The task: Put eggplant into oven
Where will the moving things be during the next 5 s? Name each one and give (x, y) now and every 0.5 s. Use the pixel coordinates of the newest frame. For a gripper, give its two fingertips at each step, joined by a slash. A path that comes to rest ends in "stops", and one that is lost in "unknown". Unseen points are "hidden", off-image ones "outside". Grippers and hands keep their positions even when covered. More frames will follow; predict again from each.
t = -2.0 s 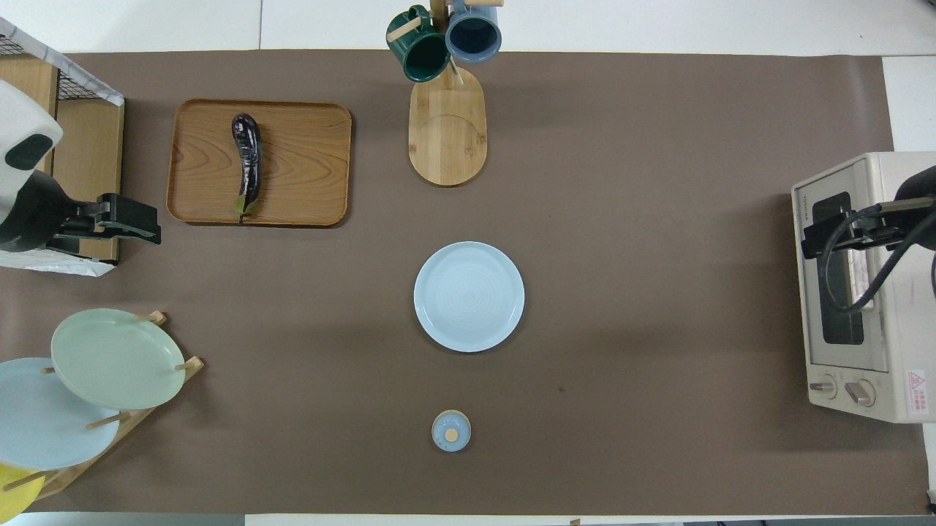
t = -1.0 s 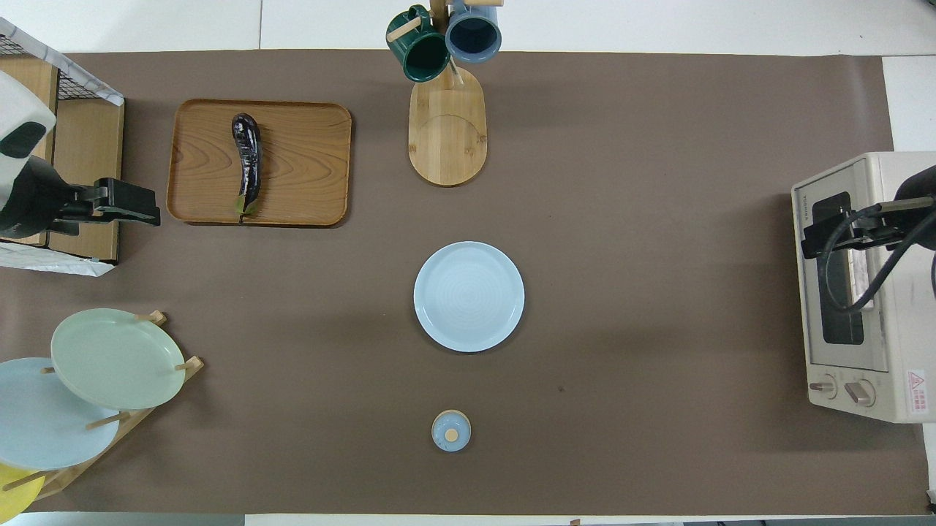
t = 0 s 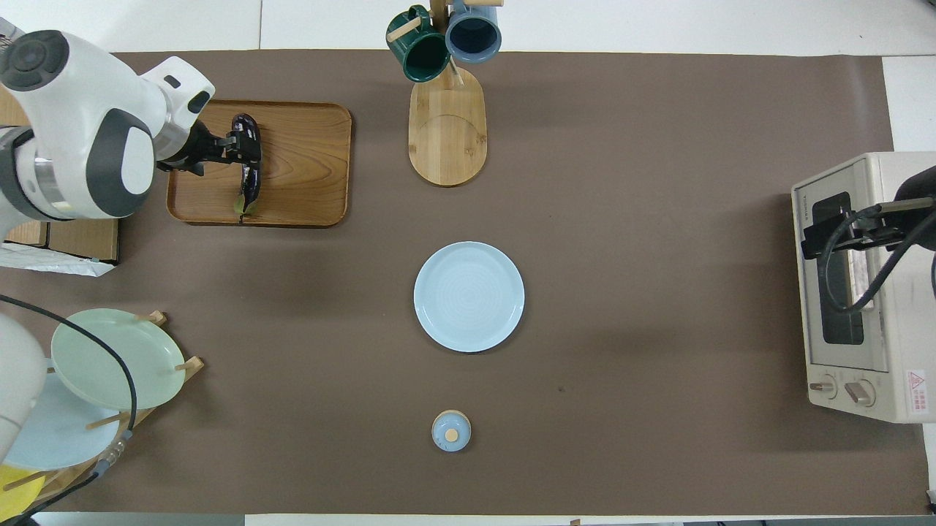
dark purple eggplant: (249, 165) (249, 165) (249, 165) (250, 164) (245, 170) (404, 288) (462, 301) stops
oven door with glass window: (839, 267) (839, 267) (839, 267) (839, 267) (839, 267) (839, 267) (839, 267) (839, 267) (805, 269) (787, 271) (773, 273)
robot's left gripper: (267, 154)/(218, 159) (275, 158)/(227, 158) (272, 163)/(237, 163) (254, 158)/(237, 158) (269, 185)/(248, 188) (415, 279)/(395, 284) (468, 297)/(450, 301) (474, 294)/(457, 297) (482, 288)/(444, 296) (371, 213)/(315, 229) (232, 185)/(166, 196)
robot's right gripper: (886, 244)/(809, 253) (842, 263)/(825, 265) (843, 265)/(842, 265) (832, 265)/(832, 265) (857, 277)/(856, 277) (856, 280)/(856, 281) (861, 281)/(860, 281) (855, 281)/(855, 281) (796, 279)/(796, 279) (718, 277)/(717, 277) (702, 279)/(702, 279)

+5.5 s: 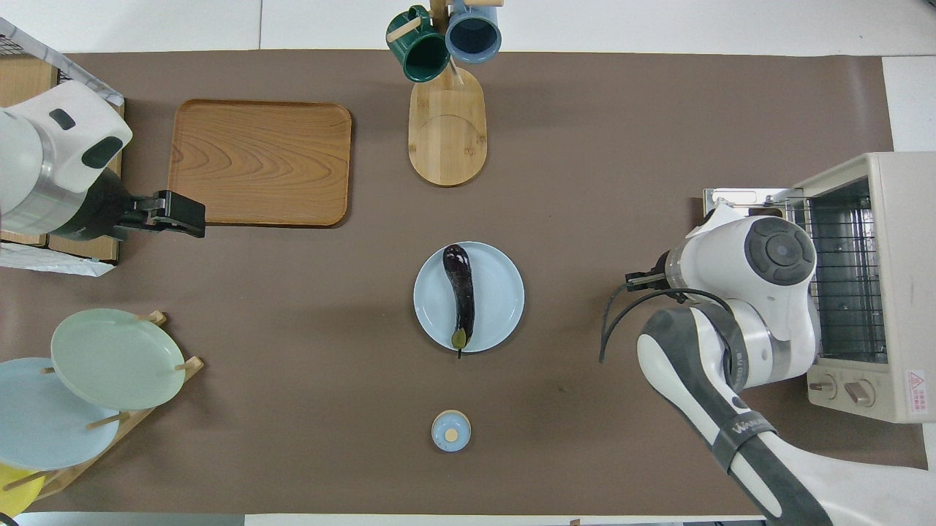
dark purple eggplant: (461, 295) (461, 295) hidden (461, 295) (461, 295) (503, 307) (585, 269) hidden hidden hidden hidden
light blue plate: (468, 297) (468, 297) (468, 297) (468, 297) (468, 297) (488, 300) (565, 264) hidden (839, 259) (842, 264) (834, 269)
robot's left gripper: (196, 218)/(123, 223) (192, 247)/(121, 249) (187, 246)/(113, 248) (186, 248)/(112, 249) (186, 251)/(111, 252) (183, 250)/(109, 252) stops
robot's right gripper: (651, 282)/(651, 282) (521, 274)/(520, 274) (418, 290)/(405, 292) (422, 314)/(404, 319) (430, 322)/(417, 325) (436, 318)/(435, 319) (527, 270)/(526, 271) (660, 272)/(659, 272) (794, 274)/(792, 274) (788, 285)/(786, 285) (784, 287)/(782, 287)

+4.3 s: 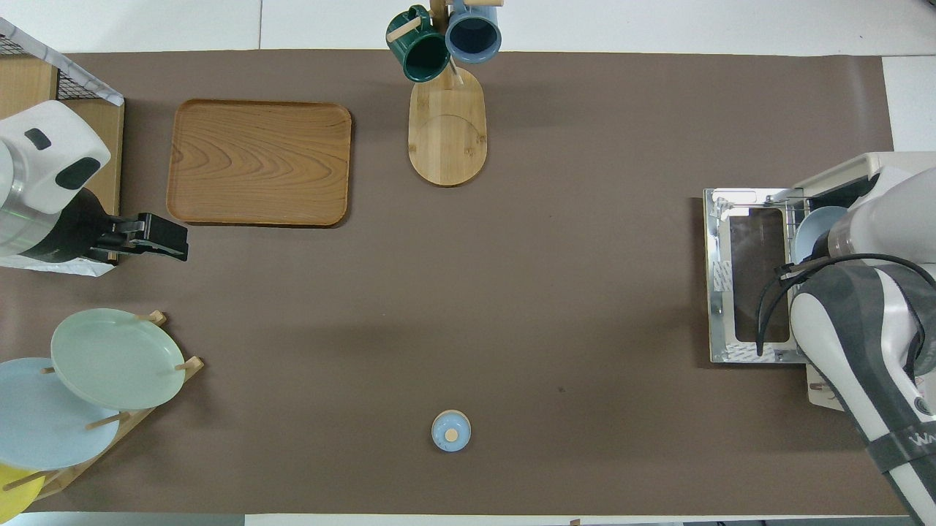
light blue plate: (847, 262) (835, 268) (834, 269) (830, 270) hidden (835, 272) (835, 272) (835, 272) (835, 272) hidden hidden
oven door with glass window: (758, 275) (758, 275) (758, 275) (758, 275) (758, 275) (758, 275) (758, 275) (758, 275) (759, 275) (777, 271) (803, 269)
robot's right gripper: (792, 280)/(790, 281) (785, 287)/(783, 288) (784, 287)/(779, 289) (786, 287)/(773, 291) (722, 263)/(713, 267) (685, 270)/(685, 270) (695, 281)/(695, 281) (699, 284)/(698, 285) (701, 284)/(701, 284) (734, 267)/(734, 268) (824, 259)/(823, 259)

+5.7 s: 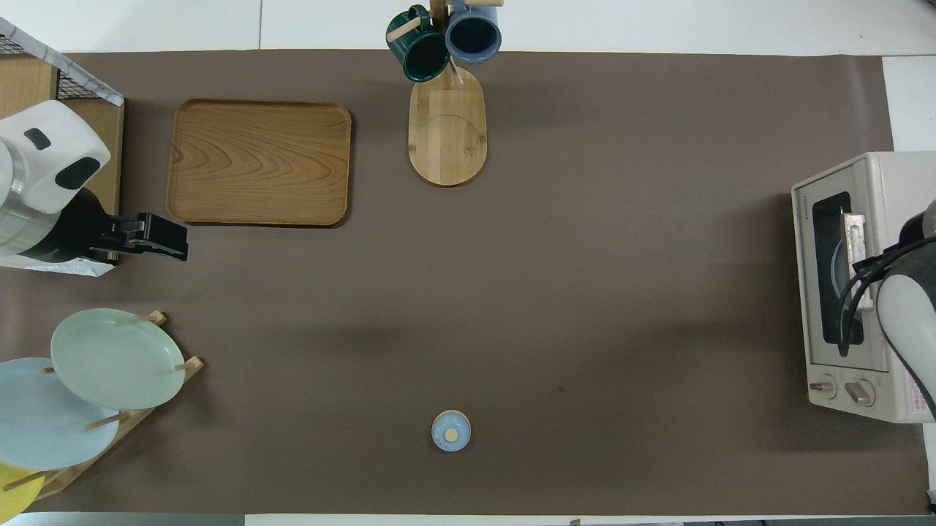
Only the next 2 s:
robot's right gripper: (881, 268)/(880, 268) (916, 270)/(894, 277) (920, 255)/(846, 281) (922, 250)/(844, 275) (914, 251)/(835, 272)

